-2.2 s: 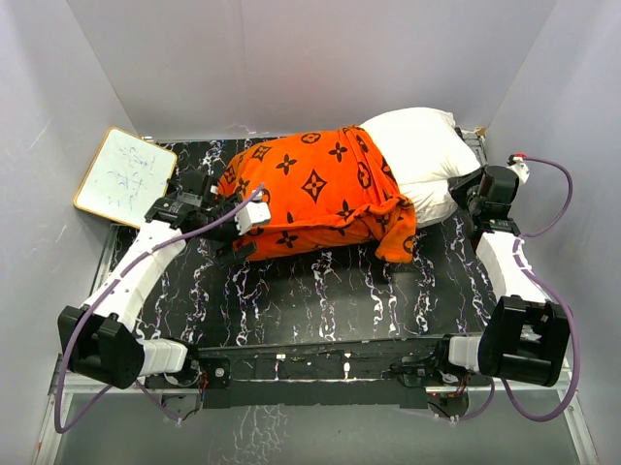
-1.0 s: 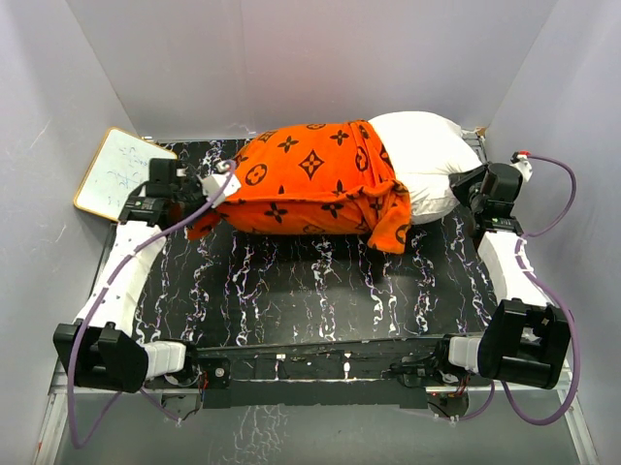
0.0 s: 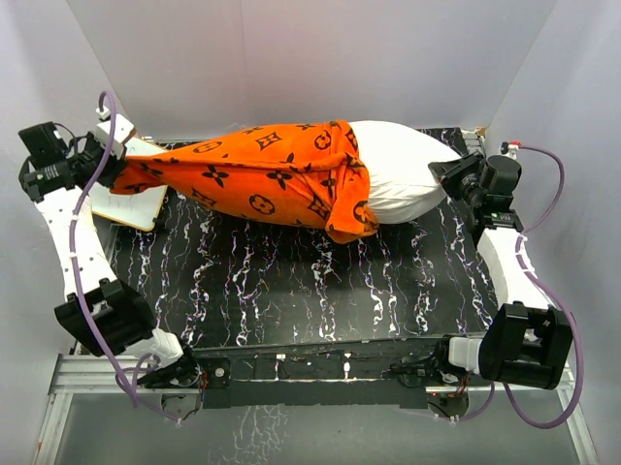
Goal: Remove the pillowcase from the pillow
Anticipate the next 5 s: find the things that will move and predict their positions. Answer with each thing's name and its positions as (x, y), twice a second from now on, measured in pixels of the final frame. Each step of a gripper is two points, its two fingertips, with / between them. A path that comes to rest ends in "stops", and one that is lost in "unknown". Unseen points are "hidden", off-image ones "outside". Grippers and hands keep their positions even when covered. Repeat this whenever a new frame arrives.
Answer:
orange patterned pillowcase: (269, 175) (274, 182) (281, 194) (292, 223) (289, 239) (287, 247) (279, 248) (276, 265) (285, 269) (282, 267) (272, 226)
white pillow: (330, 173) (333, 178) (337, 186) (341, 201) (340, 208) (337, 213) (327, 218) (319, 226) (321, 227) (324, 227) (321, 201)
robot's left gripper: (123, 161)/(125, 162) (101, 150)/(103, 151) (145, 166)/(171, 191) (269, 156)/(285, 183) (286, 235)/(289, 262) (288, 236)/(289, 268) (262, 197)/(277, 221) (232, 201)/(251, 207) (260, 202)/(263, 201) (268, 224)/(279, 230) (261, 212)/(262, 213)
robot's right gripper: (435, 165)/(436, 167) (430, 171)/(431, 173) (440, 176)/(441, 178) (425, 194)/(432, 201) (444, 127)/(472, 148) (361, 109)/(392, 115) (357, 140)/(359, 140) (351, 129)/(353, 129) (362, 126)/(364, 126) stops

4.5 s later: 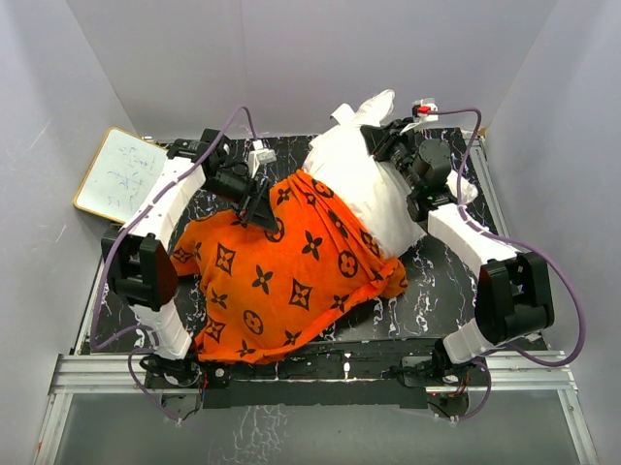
orange patterned pillowcase: (281, 267) (272, 223) (254, 163) (245, 181) (245, 181) (245, 177) (245, 173) (270, 179) (289, 178) (290, 174) (292, 169)
white pillow: (324, 227) (321, 199) (310, 155) (303, 170) (303, 170) (299, 167) (295, 165) (315, 168) (332, 166) stops
robot's left gripper: (267, 224)/(278, 231) (261, 208)/(262, 209) (245, 137)/(246, 139) (254, 221)/(255, 223) (255, 218)/(255, 220) (255, 215)/(256, 217) (255, 208)/(256, 210) (207, 128)/(229, 155) (210, 174)/(227, 199) (202, 153)/(223, 186) (211, 167)/(227, 195)
robot's right gripper: (363, 125)/(365, 124) (364, 124)/(366, 123) (370, 114)/(372, 113) (372, 168)/(398, 170) (416, 133)/(434, 150) (378, 123)/(392, 134) (365, 133)/(367, 133) (396, 135)/(397, 136) (435, 117)/(437, 118) (439, 123)/(441, 124) (435, 120)/(437, 121)

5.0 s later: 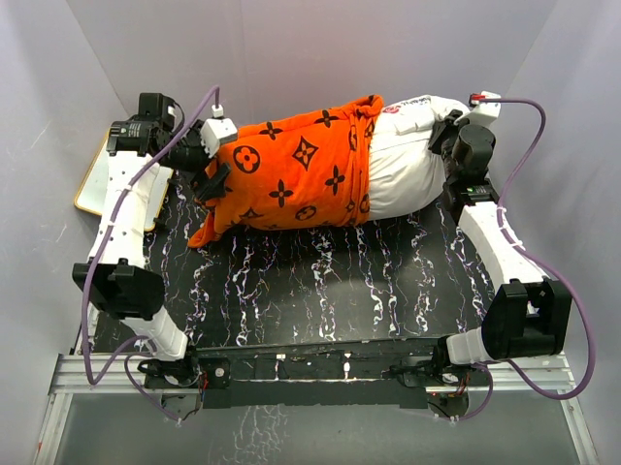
orange patterned pillowcase: (292, 169) (291, 168) (289, 168) (290, 168) (292, 168) (284, 166) (266, 168) (273, 174) (285, 174) (288, 172) (288, 170)
robot's left gripper: (211, 166)/(227, 194) (214, 164)/(219, 175) (191, 167)/(192, 169) (204, 164)/(212, 182) (211, 154)/(212, 155) (167, 132)/(169, 133) (120, 141)/(121, 142) (113, 154)/(134, 165) (218, 108)/(242, 140) (184, 172)/(201, 200) (206, 163)/(223, 189)
robot's right gripper: (435, 120)/(437, 121) (427, 116)/(429, 116) (433, 121)/(436, 122) (432, 121)/(435, 122) (437, 124)/(439, 125) (447, 129)/(450, 130) (451, 138)/(453, 139) (446, 137)/(448, 138) (446, 135)/(448, 136) (446, 129)/(448, 130) (442, 127)/(444, 128)

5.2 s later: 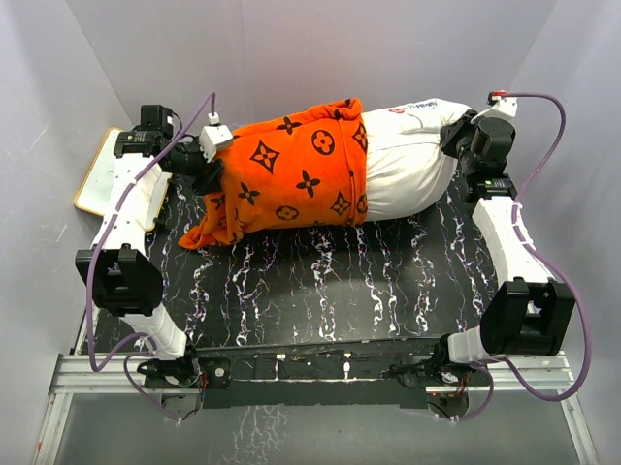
orange patterned pillowcase: (287, 170) (277, 168) (261, 169) (298, 174) (298, 168) (287, 162) (280, 156) (300, 141) (299, 142) (300, 146) (290, 161)
white pillow: (338, 164) (335, 162) (328, 166) (345, 167) (343, 162) (341, 162) (341, 162) (349, 150) (351, 155) (350, 162) (345, 160)
robot's left gripper: (216, 176)/(223, 189) (184, 161)/(186, 163) (127, 182)/(129, 183) (97, 181)/(119, 190) (225, 221)/(239, 239) (241, 202)/(242, 203) (207, 142)/(234, 173) (218, 190)/(237, 212) (228, 162)/(241, 177) (223, 189)/(224, 190) (225, 147)/(227, 148)
robot's right gripper: (441, 126)/(444, 127) (446, 124)/(448, 125) (442, 136)/(444, 137) (467, 138)/(469, 140) (446, 129)/(448, 130) (430, 128)/(432, 129) (443, 113)/(445, 114) (426, 117)/(448, 123) (436, 123)/(466, 139) (430, 157)/(459, 174) (436, 155)/(467, 170)

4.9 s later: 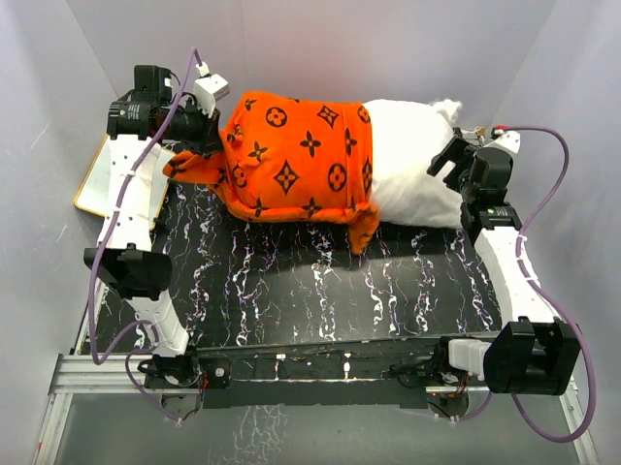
orange patterned pillowcase: (290, 160) (289, 170) (287, 171) (284, 170) (296, 168) (296, 168) (292, 169) (283, 172) (266, 176) (238, 180) (272, 193)
white pillow: (345, 161) (342, 155) (342, 155) (339, 153) (341, 152) (341, 153) (337, 156) (333, 159) (329, 161) (324, 165) (338, 176)
robot's left gripper: (224, 146)/(225, 147) (209, 170)/(211, 171) (203, 177)/(204, 178) (198, 174)/(204, 180) (220, 212)/(234, 243) (230, 215)/(237, 228) (214, 215)/(215, 217) (194, 227)/(195, 229) (167, 222)/(168, 224) (86, 208)/(89, 209) (184, 198)/(186, 199)
robot's right gripper: (434, 157)/(465, 173) (443, 173)/(470, 192) (427, 173)/(441, 196) (408, 156)/(413, 173) (409, 160)/(410, 161) (410, 163)/(411, 164) (411, 163)/(413, 164) (409, 163)/(410, 164) (412, 165)/(413, 166) (416, 169)/(417, 171) (455, 161)/(478, 180)

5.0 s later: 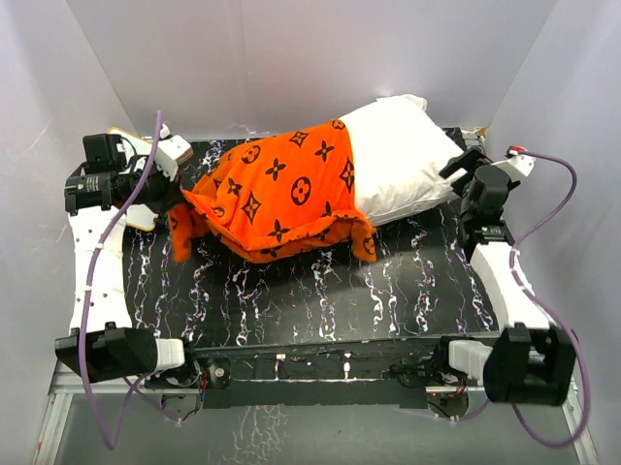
orange patterned pillowcase: (275, 194) (273, 193) (273, 197) (275, 198) (277, 195) (269, 183) (266, 229) (274, 243) (252, 239) (260, 219) (267, 199)
white pillow: (340, 176) (346, 179) (344, 179) (346, 182) (345, 187) (335, 200) (332, 222) (340, 224) (330, 225) (335, 212) (339, 199)
robot's left gripper: (184, 197)/(186, 198) (181, 225)/(183, 227) (181, 181)/(207, 196) (228, 189)/(246, 199) (233, 153)/(234, 154) (243, 79)/(245, 80) (240, 158)/(241, 160) (238, 167)/(240, 168) (233, 162)/(234, 163) (213, 101)/(215, 103) (158, 173)/(160, 174)
robot's right gripper: (451, 158)/(475, 177) (367, 90)/(402, 96) (361, 120)/(387, 121) (362, 122)/(386, 122) (379, 134)/(393, 136) (367, 185)/(390, 186) (389, 140)/(421, 151) (380, 144)/(407, 152) (361, 166)/(362, 166) (391, 131)/(393, 131) (437, 170)/(439, 171)

